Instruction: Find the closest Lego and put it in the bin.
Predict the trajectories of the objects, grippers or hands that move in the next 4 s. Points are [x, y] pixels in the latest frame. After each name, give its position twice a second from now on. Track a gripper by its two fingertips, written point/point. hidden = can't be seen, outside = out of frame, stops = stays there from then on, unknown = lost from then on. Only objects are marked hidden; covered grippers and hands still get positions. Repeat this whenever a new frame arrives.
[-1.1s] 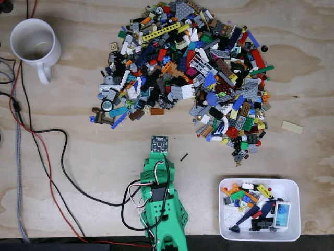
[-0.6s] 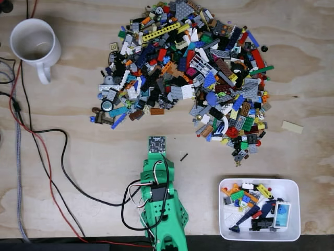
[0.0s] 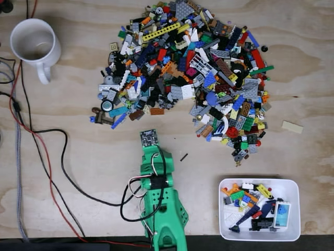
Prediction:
brown Lego brick: [136, 115] [136, 115] hidden hidden hidden [242, 163] [257, 198] [259, 204] [253, 209]
white plastic bin: [259, 210] [259, 210] [259, 210] [259, 210] [259, 210] [261, 215] [263, 222] stops
gripper: [160, 154]/[155, 155] [142, 125]/[134, 129] [146, 118]/[137, 122] [146, 116]/[144, 117] [199, 119]/[196, 119] [256, 181]/[254, 179] [260, 195]/[259, 192] [267, 208]/[260, 192] [221, 153]/[221, 153]

